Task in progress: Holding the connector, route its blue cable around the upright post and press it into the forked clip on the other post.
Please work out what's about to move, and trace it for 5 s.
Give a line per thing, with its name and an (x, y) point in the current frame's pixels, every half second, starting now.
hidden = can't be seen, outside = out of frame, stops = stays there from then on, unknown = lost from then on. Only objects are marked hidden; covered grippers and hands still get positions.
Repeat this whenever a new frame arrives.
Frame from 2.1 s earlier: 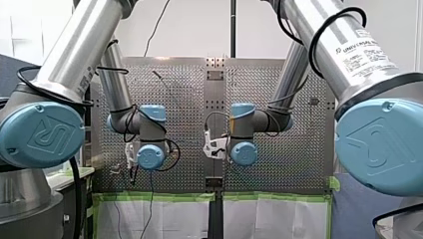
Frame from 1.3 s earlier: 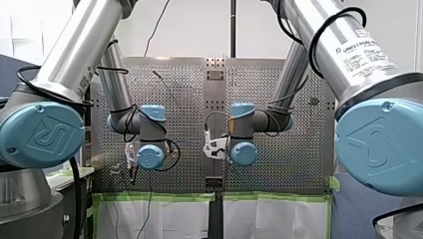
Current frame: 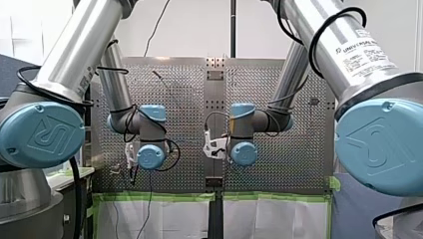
robot's right gripper: (227, 141) (227, 141) (227, 141) (227, 141) (227, 141) (227, 141) (227, 141) (225, 148) stops

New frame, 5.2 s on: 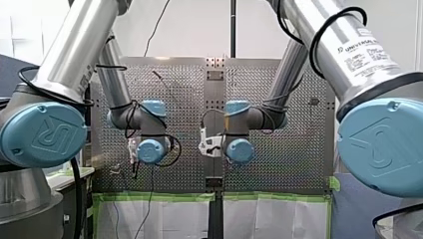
blue cable with connector: (156, 145) (155, 138) (153, 131) (149, 123) (143, 116) (138, 110) (137, 107) (135, 106) (134, 105) (133, 102) (132, 100)
robot's left gripper: (169, 143) (168, 123) (161, 113) (151, 103) (143, 92) (134, 68) (137, 67) (137, 70) (135, 70) (133, 58) (135, 45)
robot's right gripper: (222, 141) (221, 125) (221, 101) (220, 75) (212, 59) (208, 47) (204, 50) (203, 39) (201, 44) (200, 57) (204, 63)

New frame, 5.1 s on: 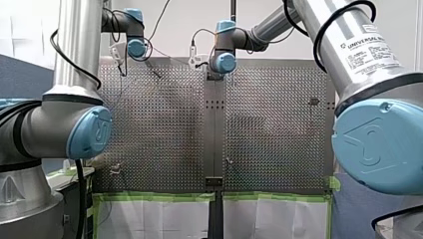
blue cable with connector: (132, 100) (132, 103) (132, 106) (132, 109) (134, 112) (136, 113) (139, 114) (143, 115) (147, 115) (153, 117) (159, 120)
robot's left gripper: (135, 46) (137, 56) (138, 61) (139, 70) (142, 81) (147, 83) (144, 86) (146, 91) stops
robot's right gripper: (204, 63) (204, 66) (206, 74) (208, 78) (212, 84) (215, 90) (221, 100) (238, 108) (252, 123) (260, 146) (267, 173)

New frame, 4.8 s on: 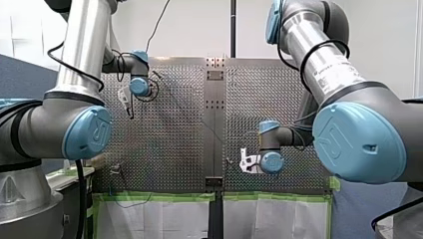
blue cable with connector: (156, 119) (161, 121) (165, 122) (168, 124) (173, 126) stops
robot's right gripper: (263, 163) (272, 179) (279, 190) (282, 196) (286, 212) (284, 220) (278, 205) (279, 197) (279, 181) (279, 162) (274, 154)

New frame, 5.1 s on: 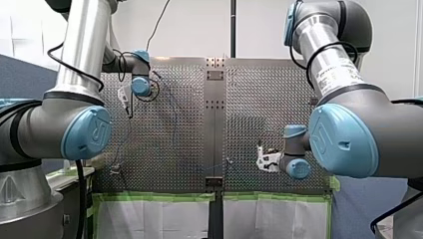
robot's left gripper: (146, 91) (146, 91) (145, 90) (146, 90) (146, 91) (143, 92) (142, 99) (137, 109) (133, 117) (132, 123) (130, 133)
robot's right gripper: (273, 155) (268, 164) stops

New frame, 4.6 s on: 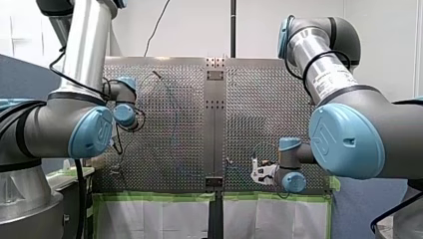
robot's left gripper: (132, 126) (131, 134) (134, 134) (133, 131) (137, 129) (132, 117) (125, 96) (118, 73) (119, 54) (123, 43) (136, 38)

